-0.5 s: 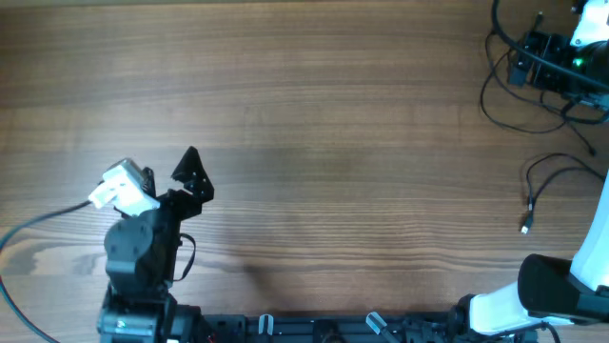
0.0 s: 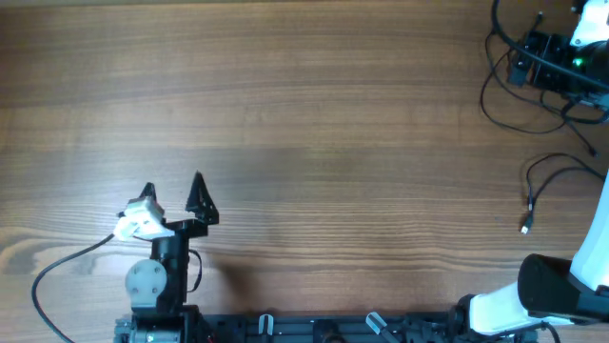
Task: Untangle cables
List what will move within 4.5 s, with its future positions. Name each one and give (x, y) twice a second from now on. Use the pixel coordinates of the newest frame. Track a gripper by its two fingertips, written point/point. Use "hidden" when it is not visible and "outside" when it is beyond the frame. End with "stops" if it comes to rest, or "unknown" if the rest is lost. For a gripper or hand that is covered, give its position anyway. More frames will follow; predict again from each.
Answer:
robot's right gripper: (510, 66)/(572, 84) (510, 66)/(572, 84) (510, 65)/(573, 82) (476, 34)/(535, 43) (449, 146)/(497, 147) (443, 174)/(493, 174) stops

